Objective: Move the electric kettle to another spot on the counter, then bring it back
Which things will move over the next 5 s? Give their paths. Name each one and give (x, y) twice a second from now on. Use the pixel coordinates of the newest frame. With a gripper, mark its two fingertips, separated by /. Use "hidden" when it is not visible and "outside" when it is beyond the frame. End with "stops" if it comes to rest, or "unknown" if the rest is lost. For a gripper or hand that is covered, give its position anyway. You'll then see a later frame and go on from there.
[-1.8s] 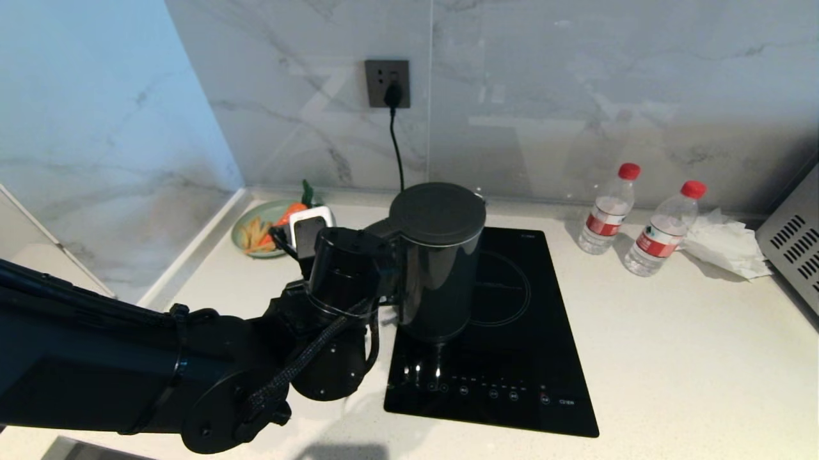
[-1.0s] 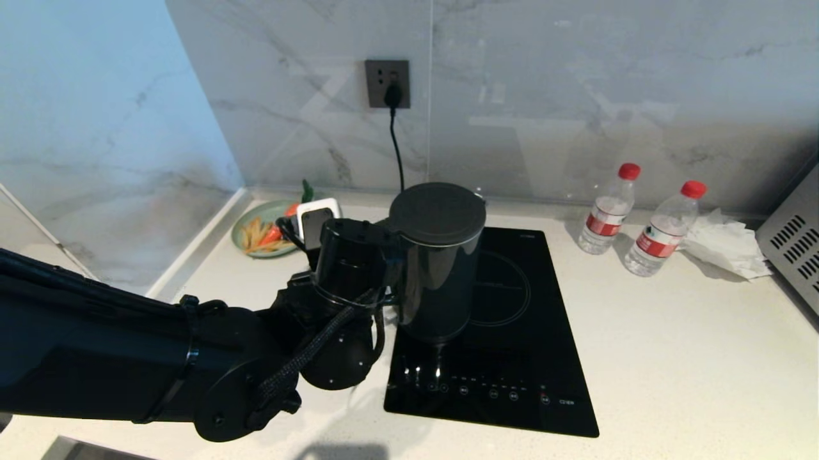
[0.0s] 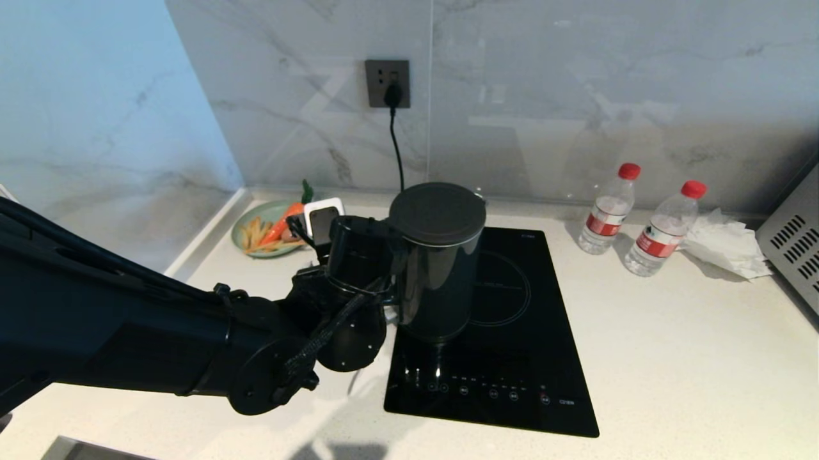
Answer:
black electric kettle: (433, 261) (430, 261) (425, 261) (427, 258) (430, 256) (428, 256) (427, 255) (427, 254) (427, 253) (426, 246) (418, 236)
robot's left gripper: (313, 263)/(382, 245) (324, 257)/(370, 244) (340, 250)/(354, 247) (345, 241)/(359, 237) (351, 229)/(366, 225) (350, 228)/(365, 224) (349, 224)/(364, 220) (349, 220)/(364, 216) (349, 219)/(364, 215) (348, 211)/(363, 206) (338, 201)/(353, 196)

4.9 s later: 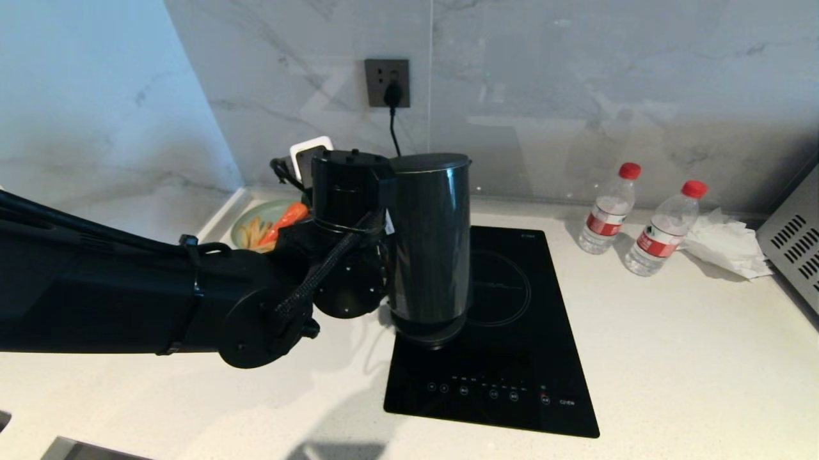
black electric kettle: (421, 238) (401, 225) (384, 223) (373, 223) (365, 224) (354, 221) (345, 221) (343, 221) (337, 223) (335, 229) (324, 229)
robot's left gripper: (341, 203)/(356, 197) (322, 194)/(336, 189) (308, 194)/(322, 188) (301, 197)/(314, 192) (292, 198)/(305, 193) (282, 196)/(295, 191) (274, 197)/(287, 191) (273, 194)/(286, 189) (269, 195)/(281, 190) (264, 197)/(277, 191) (253, 202)/(266, 197)

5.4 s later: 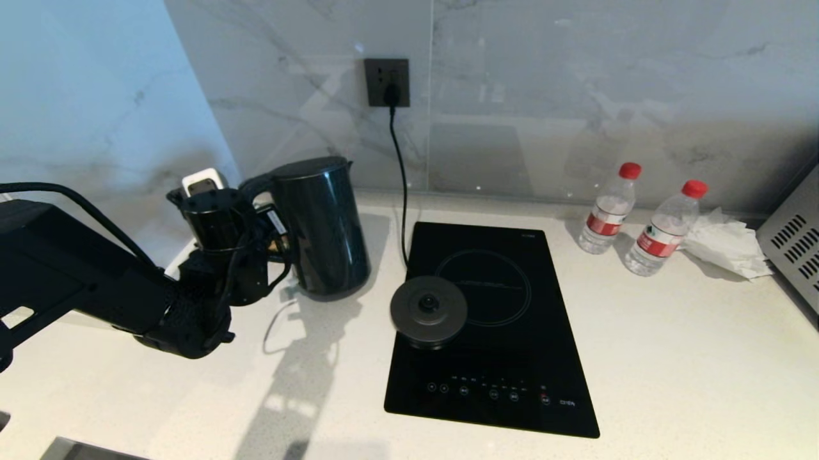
black electric kettle: (314, 227) (304, 231) (298, 235) (292, 237) stops
robot's left gripper: (243, 208)/(256, 202) (229, 213)/(242, 208) (224, 220)/(237, 215) (220, 230)/(233, 225) (226, 237)/(238, 234) (214, 241)/(250, 229) (182, 254)/(236, 236) (166, 275)/(229, 254) (150, 272)/(214, 251) (194, 292)/(197, 292) (156, 292)/(159, 292)

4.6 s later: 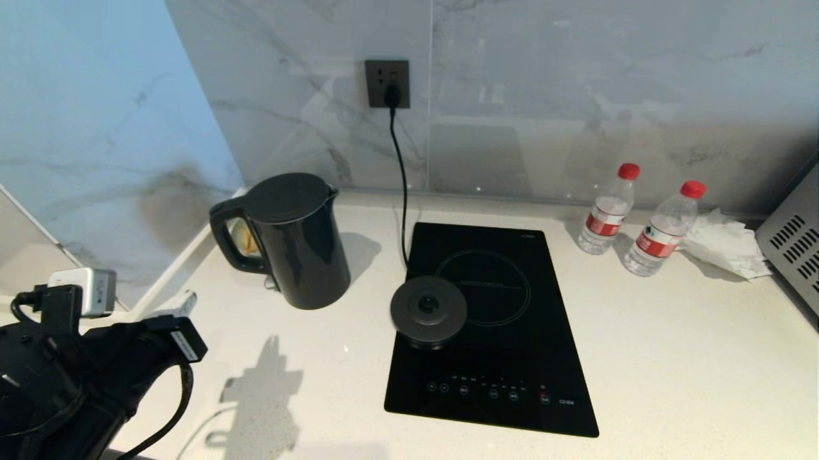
robot's left gripper: (189, 293)/(192, 293) (138, 289)/(140, 288) outside outside outside stops

